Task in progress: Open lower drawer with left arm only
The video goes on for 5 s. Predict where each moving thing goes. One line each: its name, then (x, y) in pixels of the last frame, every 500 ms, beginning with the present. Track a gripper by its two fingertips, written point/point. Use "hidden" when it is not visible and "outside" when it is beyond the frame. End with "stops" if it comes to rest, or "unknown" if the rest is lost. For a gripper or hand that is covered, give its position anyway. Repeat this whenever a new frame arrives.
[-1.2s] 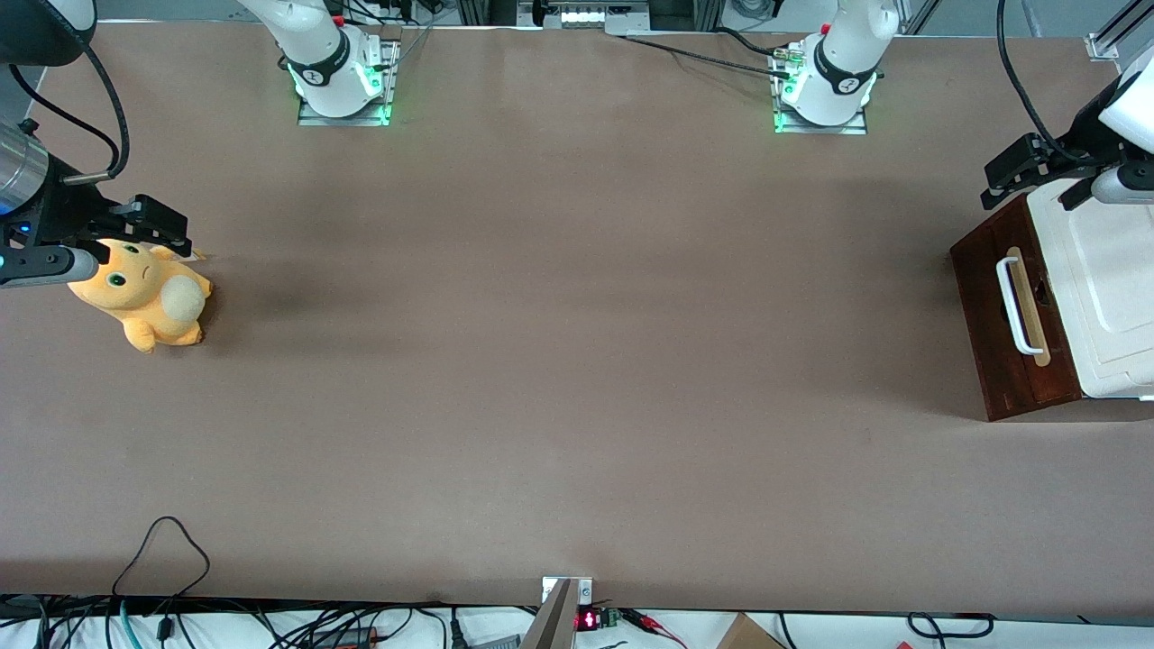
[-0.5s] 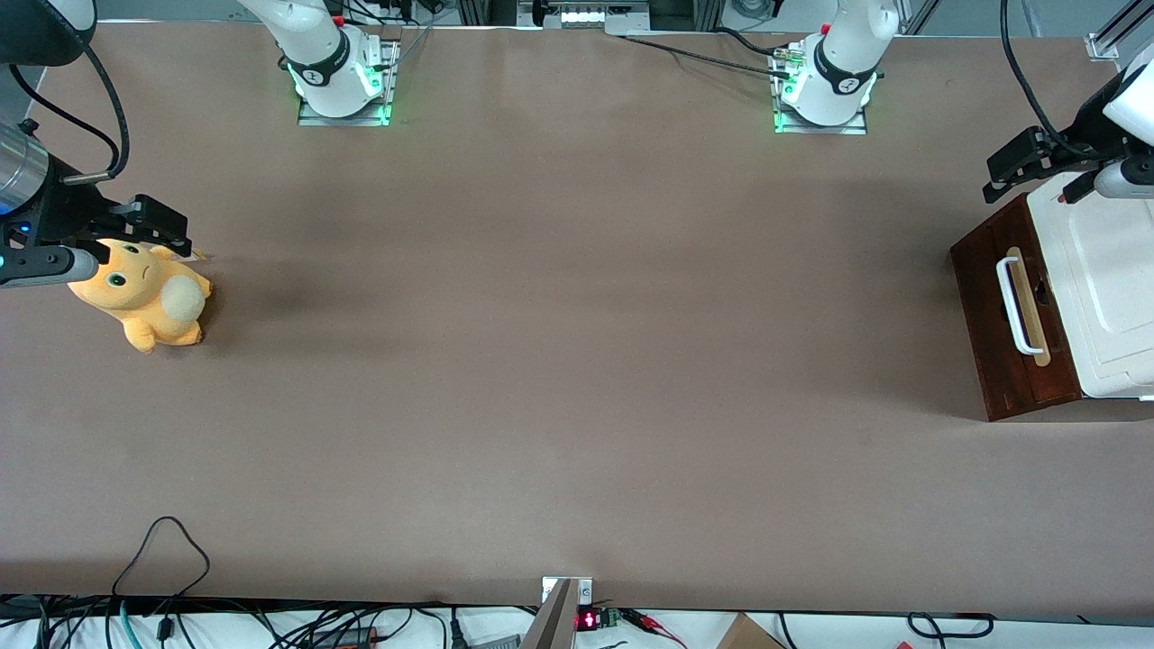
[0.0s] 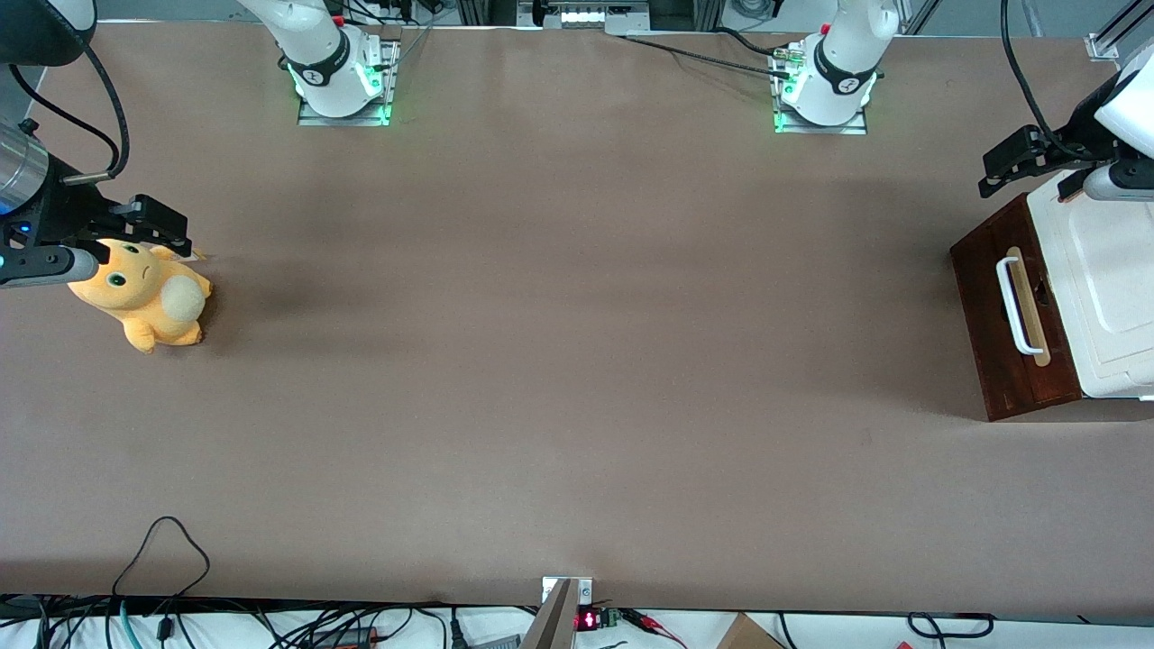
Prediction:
gripper: (984, 191)/(1058, 193) (984, 202)/(1071, 200) (939, 229)/(1012, 205) (936, 242)/(993, 219) (934, 263)/(981, 246) (963, 275)/(1008, 263) (993, 286)/(1039, 274) (990, 291)/(1032, 283) (1004, 290)/(1040, 283) (1015, 291)/(1037, 286) (1021, 290)/(1033, 287)

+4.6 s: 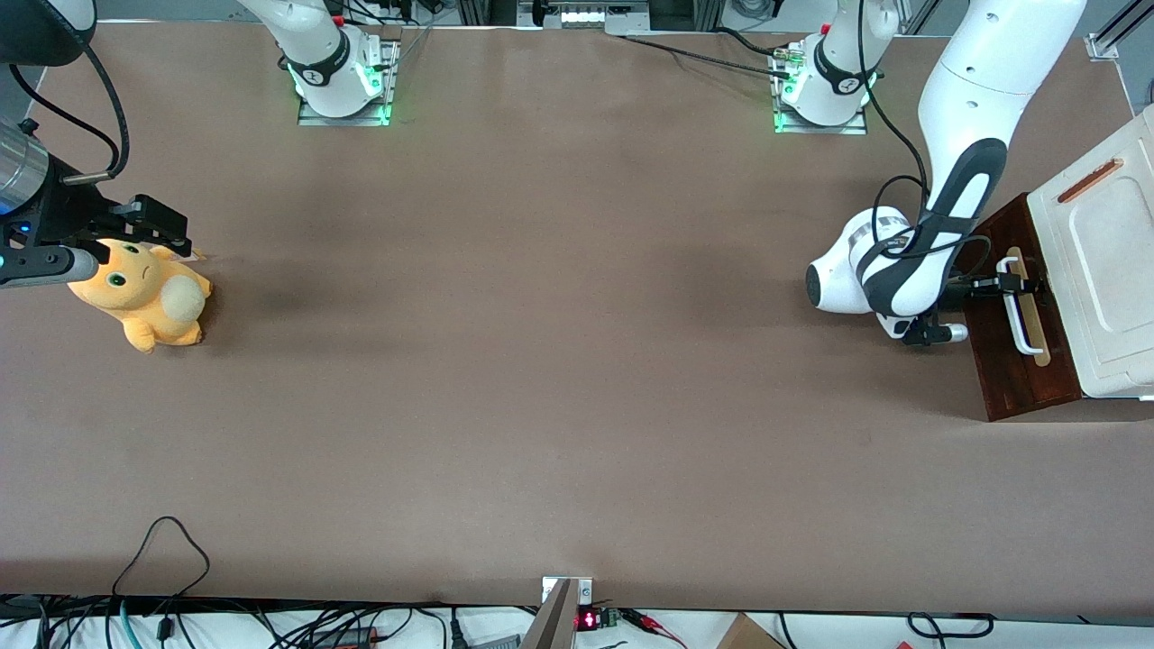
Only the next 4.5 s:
wooden lower drawer with white handle: (1075, 305) (1073, 305) (1072, 305) (1063, 306) (1042, 306) (1021, 307) (1005, 308) stops
gripper: (1017, 290)/(1036, 287) (1021, 290)/(1032, 288) (1022, 291)/(1027, 290) (1014, 293)/(1019, 292) (989, 297)/(993, 296) (966, 299)/(970, 299) (940, 304)/(948, 303) (881, 317)/(919, 310) (885, 279)/(957, 271) (918, 220)/(995, 218)

